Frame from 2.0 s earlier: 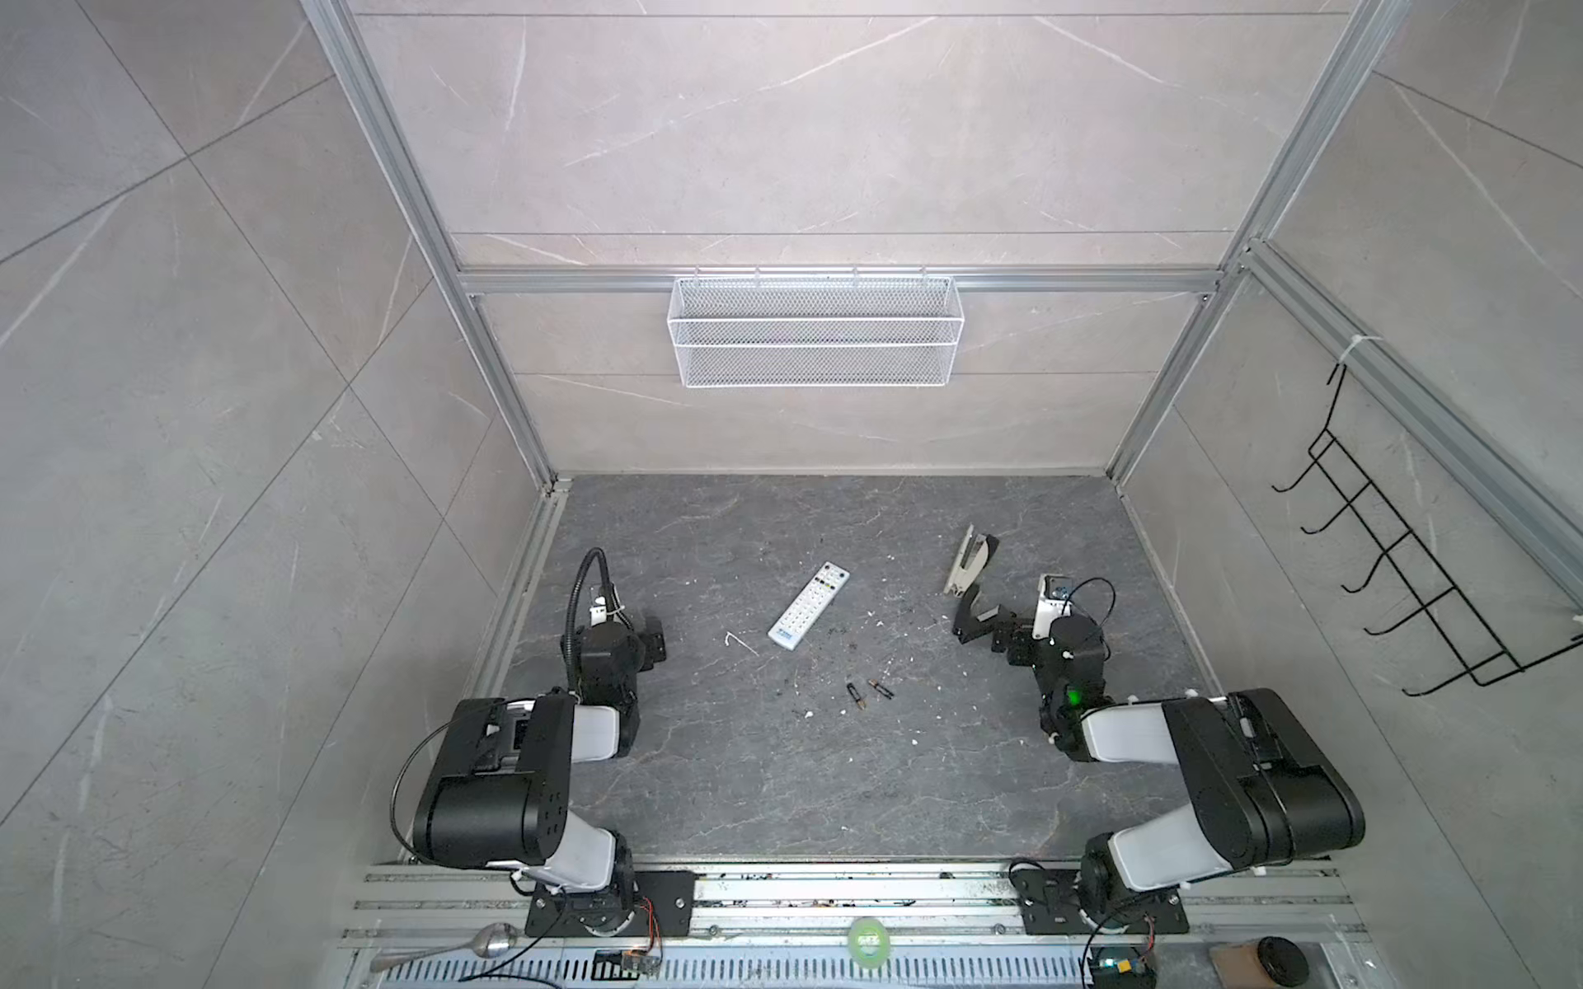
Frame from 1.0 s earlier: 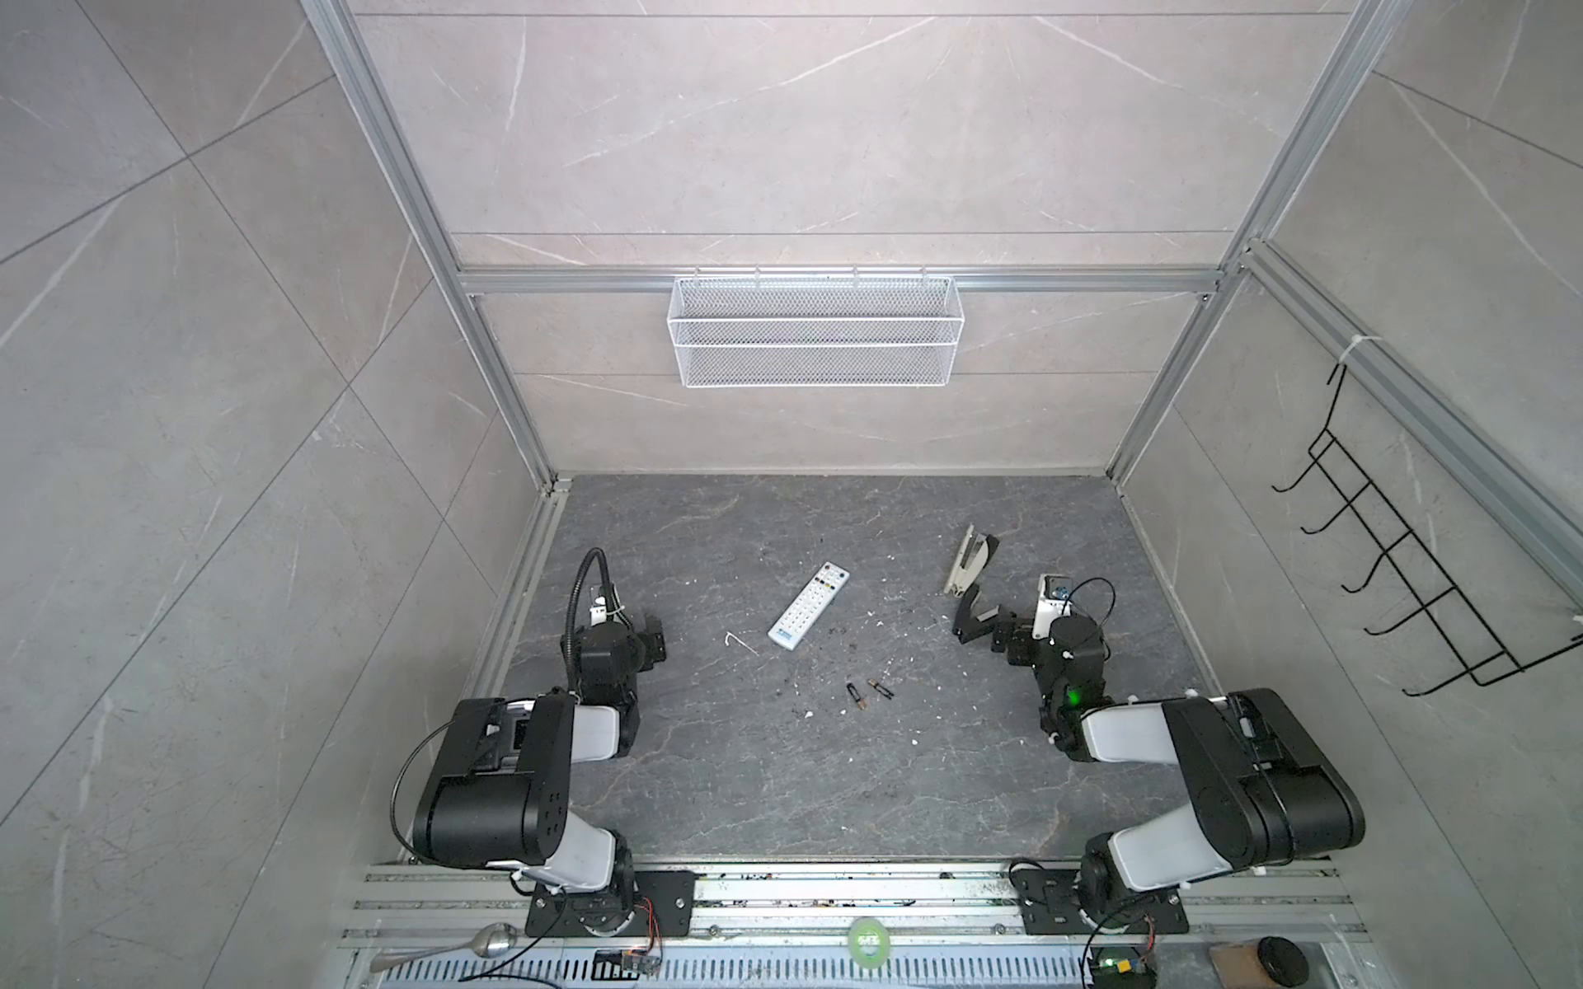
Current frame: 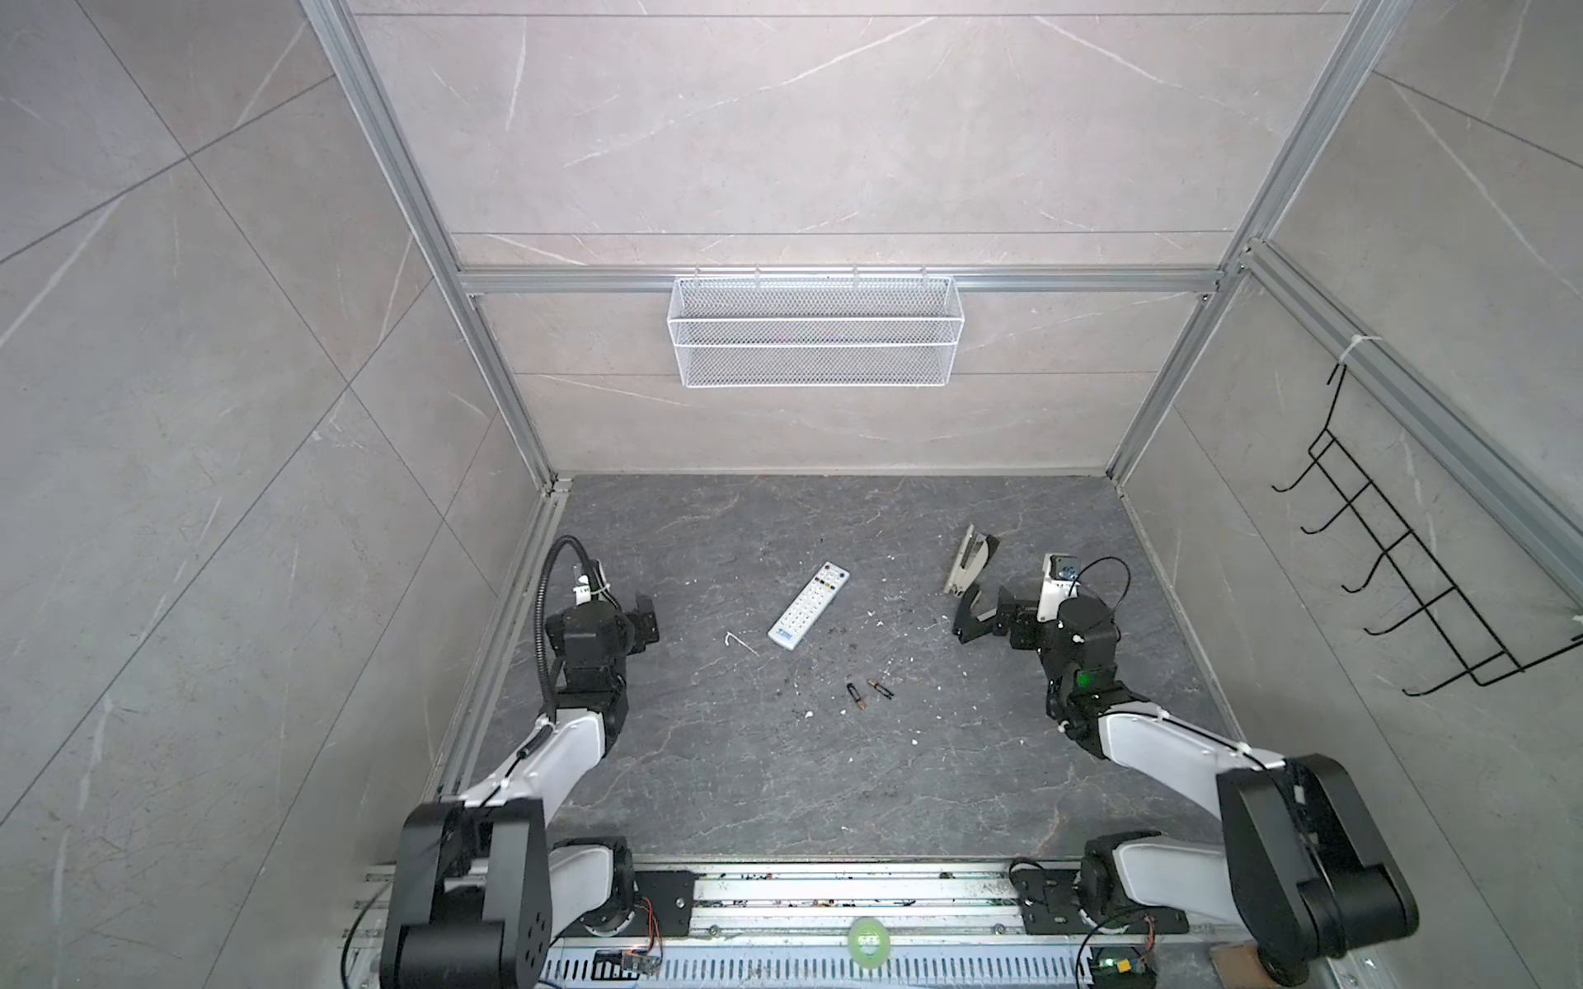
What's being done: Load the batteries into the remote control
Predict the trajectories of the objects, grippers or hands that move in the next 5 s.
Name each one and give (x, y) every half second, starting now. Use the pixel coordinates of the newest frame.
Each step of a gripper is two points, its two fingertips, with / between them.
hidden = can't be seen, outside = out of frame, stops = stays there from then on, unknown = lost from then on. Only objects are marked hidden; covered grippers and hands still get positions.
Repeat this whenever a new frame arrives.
white remote control: (809, 606) (809, 606) (809, 606) (809, 606) (809, 606) (811, 606) (800, 607) (801, 598) (814, 581) stops
robot's left gripper: (573, 608)/(636, 594) (625, 593)/(684, 576) (748, 589)/(803, 595) (791, 563)/(840, 576) (810, 578)/(847, 590) (818, 582)/(841, 590) (807, 588)/(832, 597) (794, 551)/(820, 553) (814, 533)/(831, 537) (827, 532)/(834, 544) (829, 539)/(831, 553)
robot's right gripper: (1001, 590)/(1064, 592) (975, 600)/(1039, 600) (933, 639)/(993, 632) (914, 649)/(969, 640) (904, 645)/(954, 632) (904, 643)/(954, 631) (912, 644)/(961, 630) (901, 627)/(935, 615) (868, 634)/(881, 606) (834, 652)/(838, 610) (802, 669)/(801, 616)

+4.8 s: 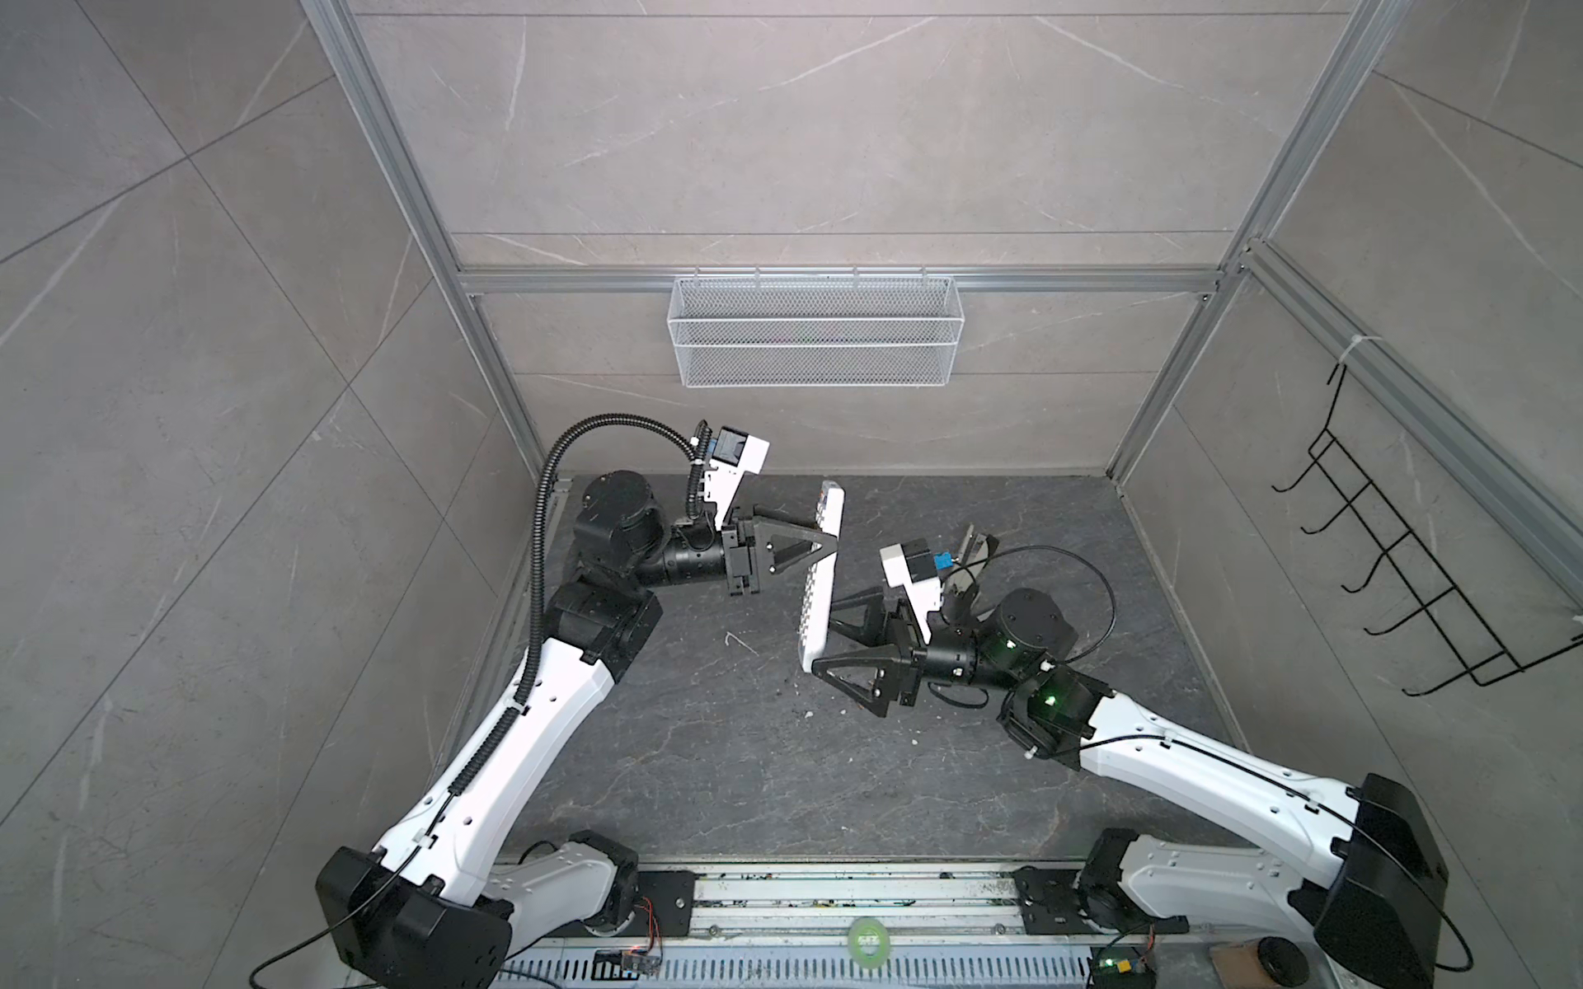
white remote control: (821, 576) (819, 581) (819, 581) (826, 577) (838, 574) (840, 577) (837, 580) (835, 581) (835, 584) (816, 593) (805, 609)
white battery cover: hidden hidden hidden hidden (843, 616) (840, 619) (837, 622) (835, 623) (835, 625) (818, 635) (804, 655)
robot's left gripper: (829, 536)/(833, 549) (829, 541)/(831, 556) (829, 540)/(829, 557) (824, 536)/(833, 557) (790, 530)/(819, 545) (812, 539)/(839, 549) (830, 540)/(856, 546) (841, 537)/(854, 539) (844, 537)/(853, 539) (821, 545)/(829, 546) (816, 574)/(823, 574)
robot's right gripper: (812, 665)/(812, 614) (798, 667)/(795, 617) (797, 651)/(795, 624) (798, 647)/(802, 622) (819, 623)/(841, 608) (818, 626)/(843, 613) (815, 627)/(842, 614) (815, 628)/(841, 616) (814, 628)/(842, 616) (832, 658)/(876, 601) (826, 688)/(843, 601)

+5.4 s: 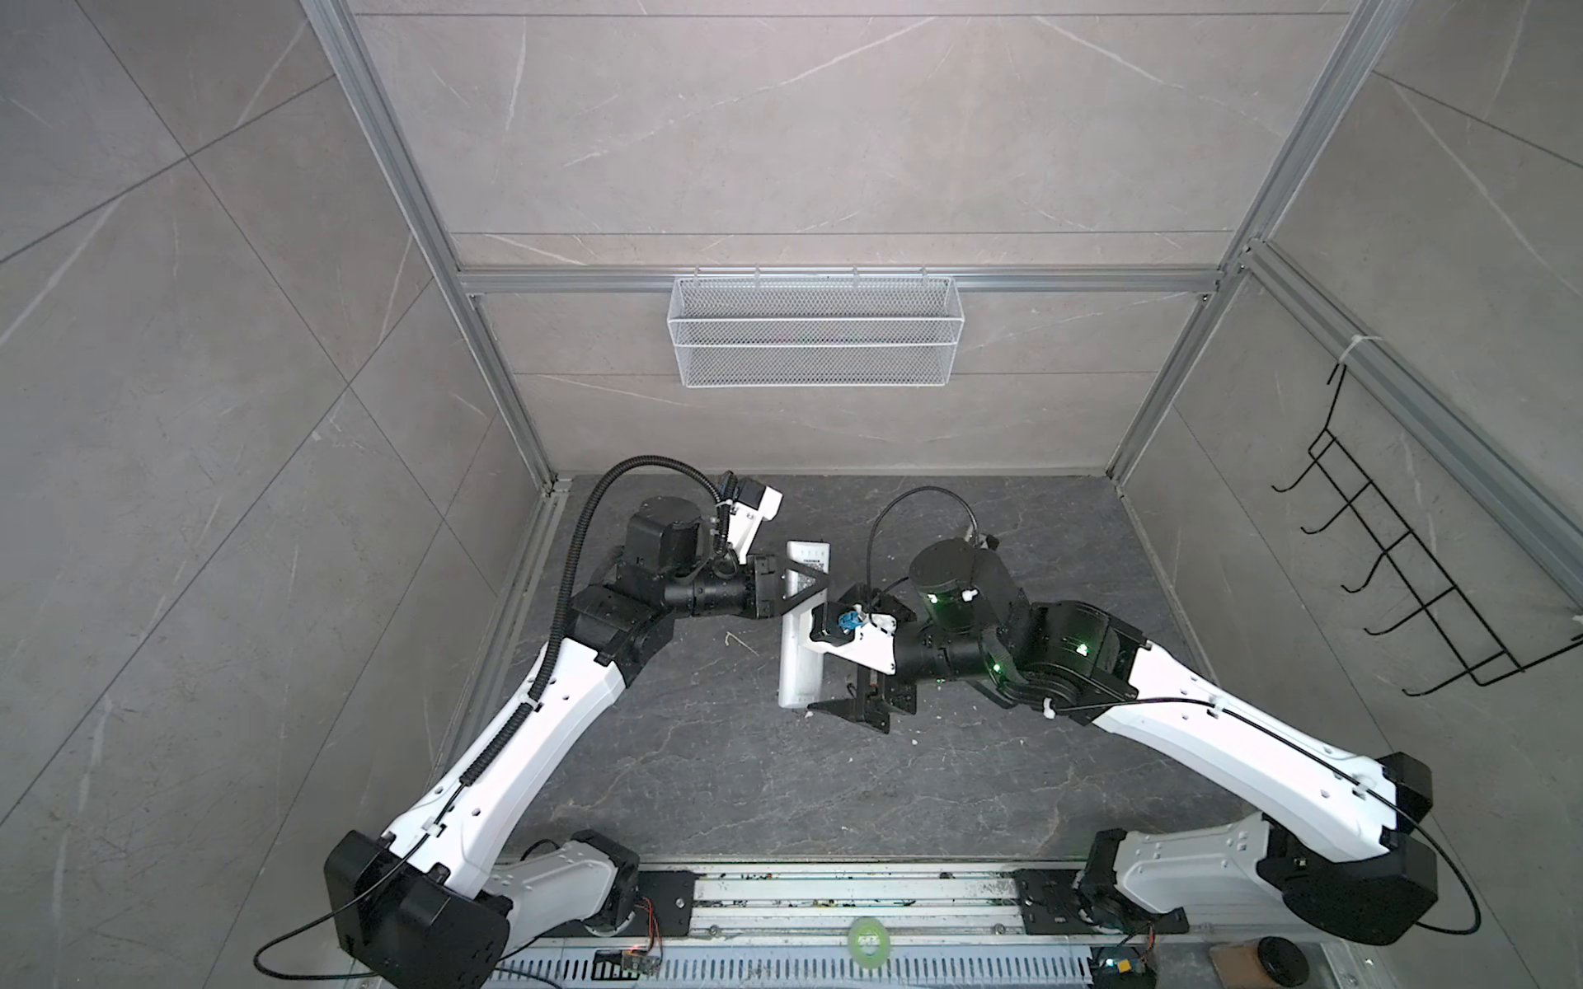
robot's right gripper: (811, 706)/(818, 622) (802, 711)/(807, 633) (797, 706)/(803, 633) (795, 709)/(800, 638) (793, 697)/(798, 649) (794, 695)/(797, 652) (795, 691)/(797, 659) (797, 697)/(800, 657) (795, 705)/(799, 651) (792, 712)/(799, 643) (788, 717)/(800, 635)

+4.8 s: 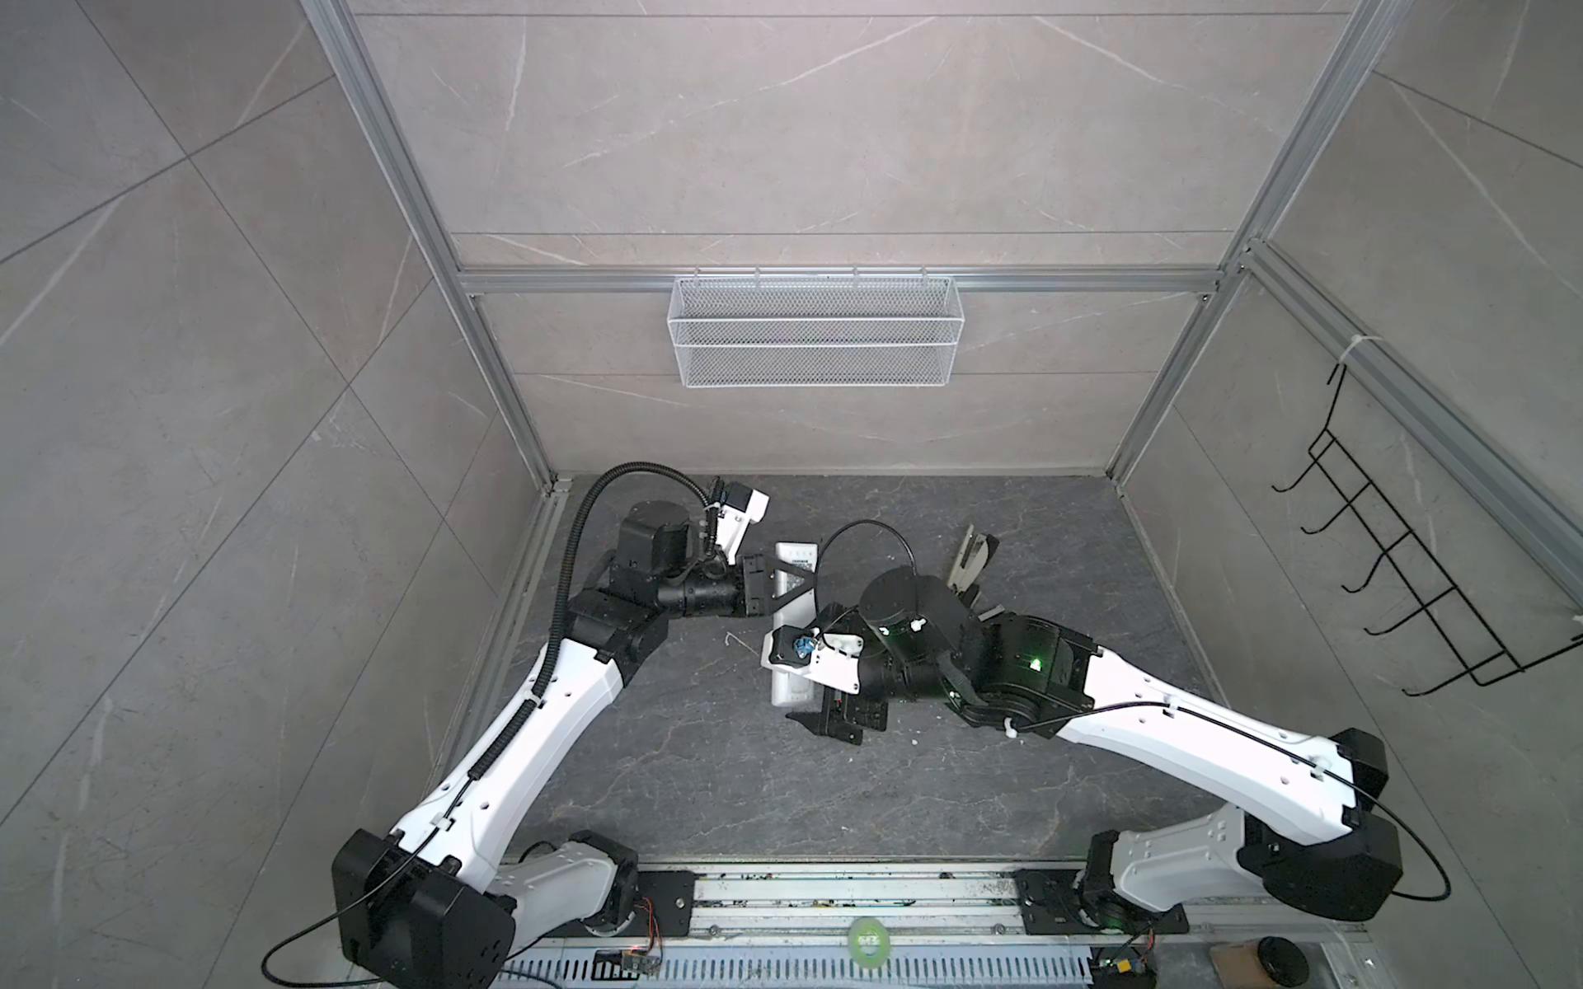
robot's right gripper: (790, 715)/(799, 639) (784, 714)/(801, 628) (808, 671)/(854, 607) (796, 642)/(843, 621) (782, 644)/(821, 629) (784, 644)/(813, 634) stops

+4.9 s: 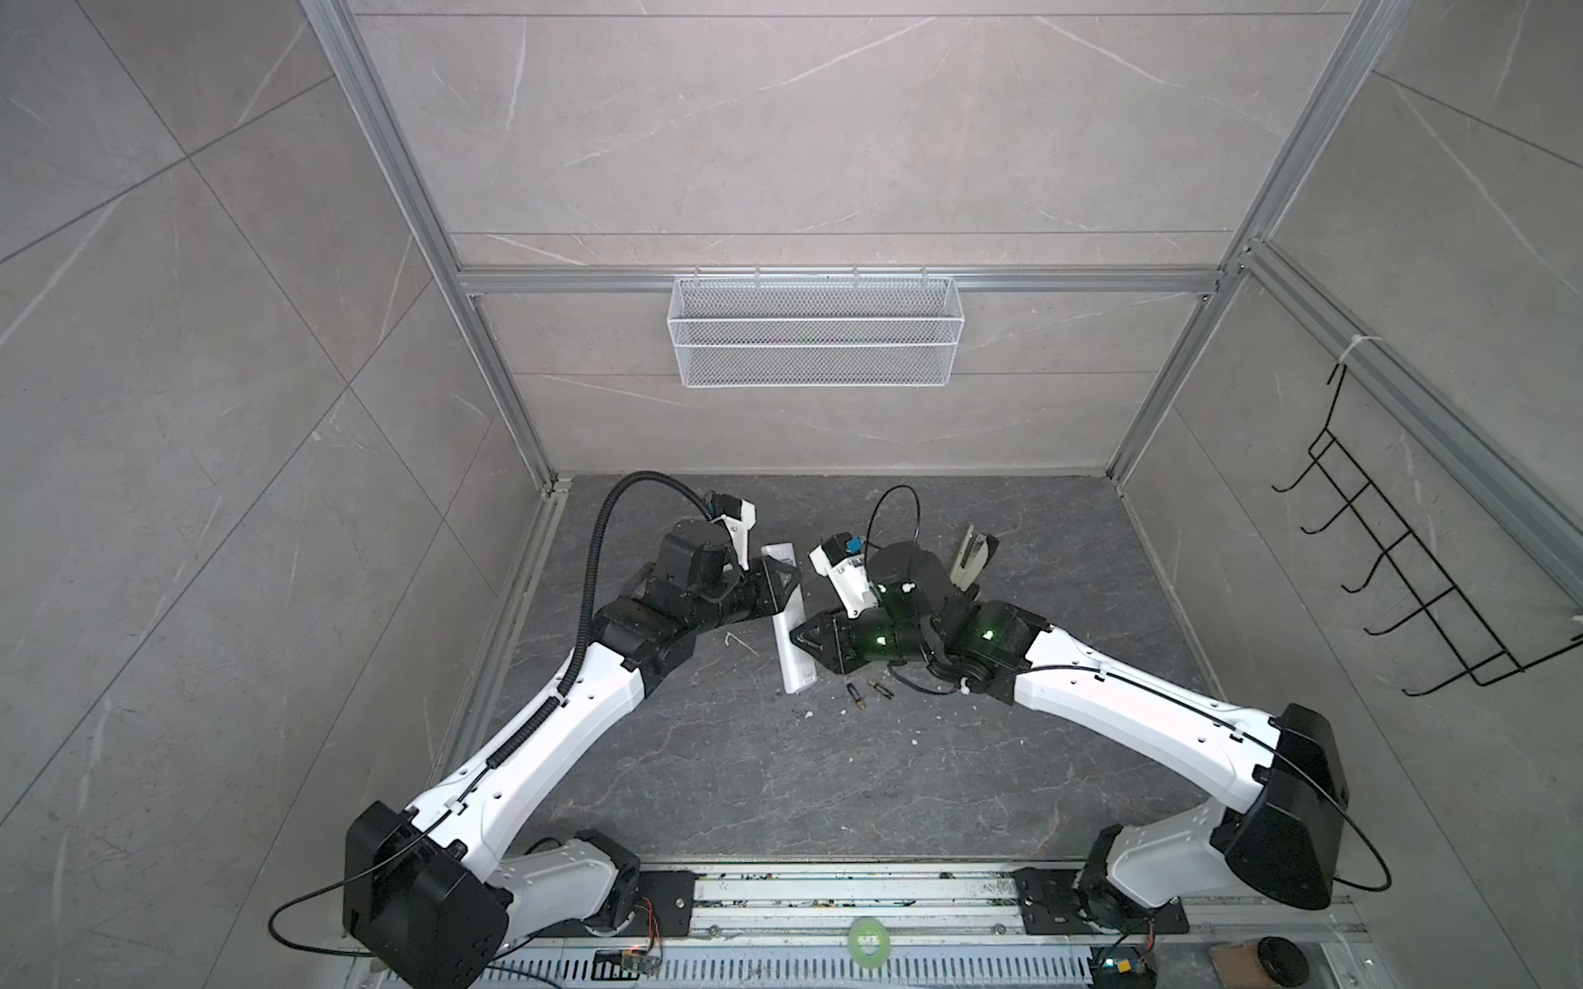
white remote control: (789, 618) (794, 623) (799, 621) (803, 625) (807, 630) (806, 633) (806, 640) (806, 645) (806, 638) (802, 628) (793, 619)
white battery cover: (796, 660) (801, 665) (806, 665) (807, 671) (808, 677) (806, 680) (806, 687) (806, 692) (806, 685) (804, 673) (798, 661)
robot's left gripper: (791, 575)/(800, 574) (798, 579)/(806, 577) (803, 578)/(810, 576) (812, 586)/(819, 584) (823, 589)/(829, 588) (821, 590)/(827, 589) (821, 598)/(827, 596) (822, 600)/(828, 599) (820, 591)/(826, 590) (811, 584)/(818, 582) (795, 574)/(803, 572)
robot's right gripper: (791, 637)/(803, 632) (795, 644)/(829, 623) (799, 653)/(830, 632) (813, 673)/(835, 621) (814, 698)/(822, 631) (805, 711)/(811, 643) (808, 713)/(811, 654) (809, 713)/(811, 658) (809, 730)/(808, 674) (811, 687)/(831, 630) (794, 648)/(834, 620)

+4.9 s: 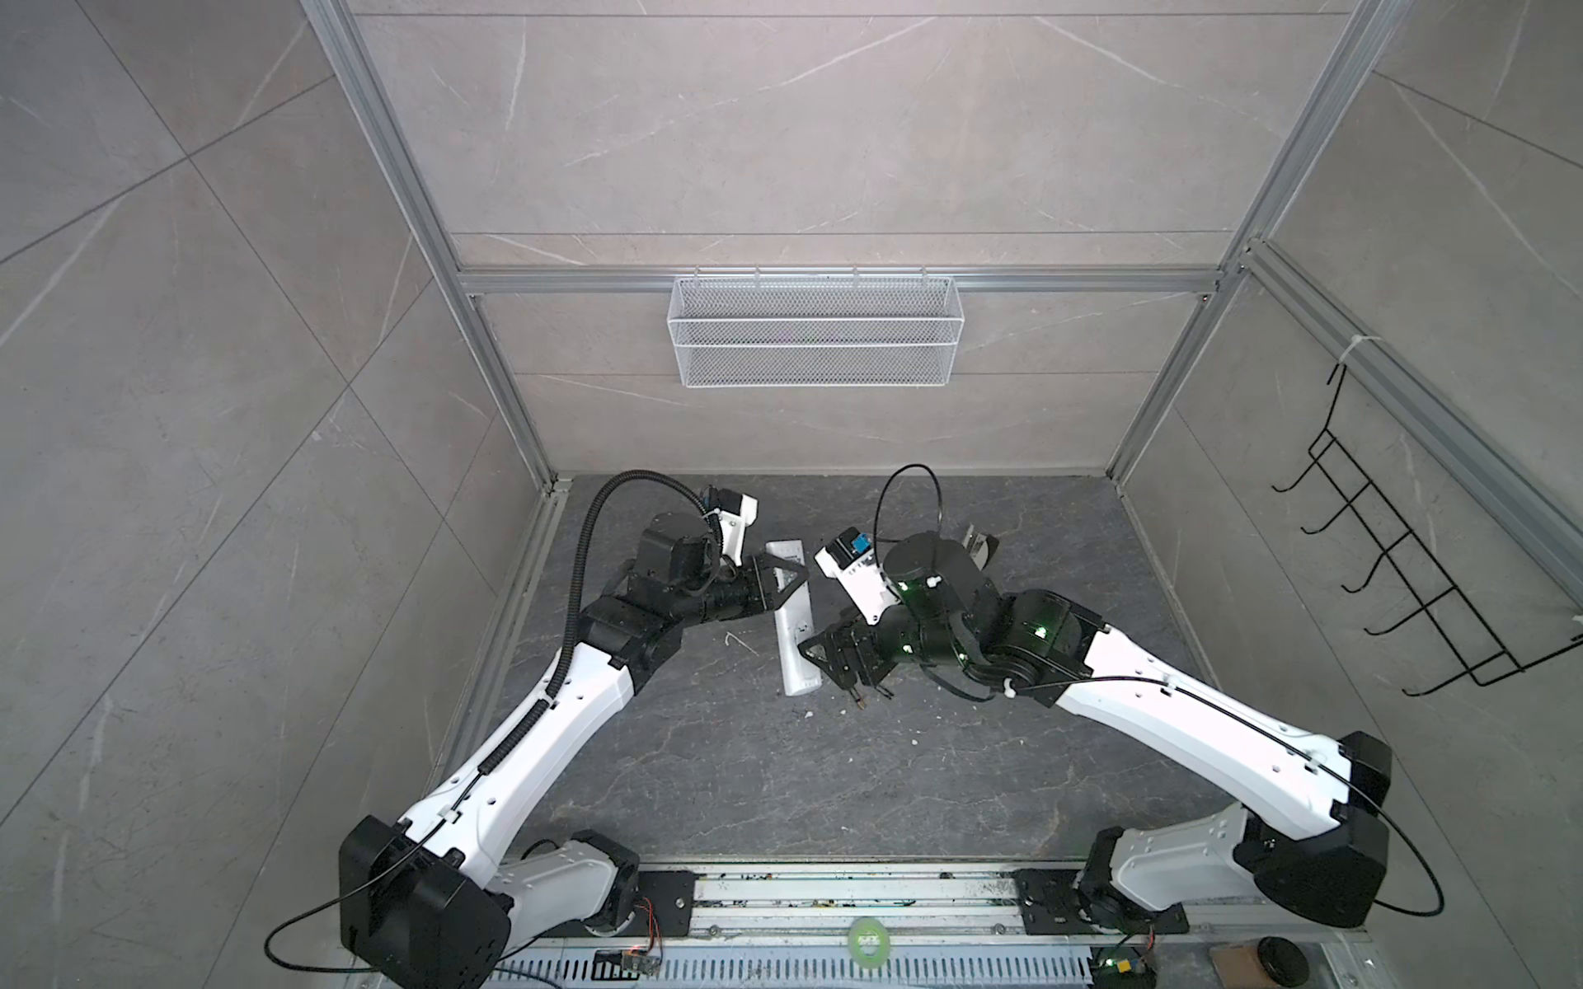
white remote control: (794, 618) (791, 622) (787, 625) (785, 624) (784, 623) (785, 623) (786, 623) (787, 624) (787, 625) (787, 626) (754, 638)
white battery cover: (799, 660) (795, 664) (792, 667) (790, 666) (789, 665) (791, 665) (795, 665) (802, 664) (812, 663) (876, 675) hidden
robot's left gripper: (799, 574)/(806, 572) (790, 580)/(799, 578) (790, 581)/(798, 579) (790, 581)/(798, 579) (788, 580)/(797, 579) (789, 580)/(797, 579) (791, 580)/(799, 578) (792, 580)/(800, 578) (791, 580)/(800, 578) (790, 582)/(798, 580) (756, 597)/(764, 594)
robot's right gripper: (800, 649)/(840, 617) (782, 646)/(816, 629) (781, 644)/(808, 632) (783, 643)/(802, 635) (785, 642)/(800, 635) (786, 642)/(800, 636) (789, 641)/(802, 635) (792, 641)/(805, 634) (796, 638)/(809, 631) (796, 632)/(810, 625) (852, 644)/(874, 634)

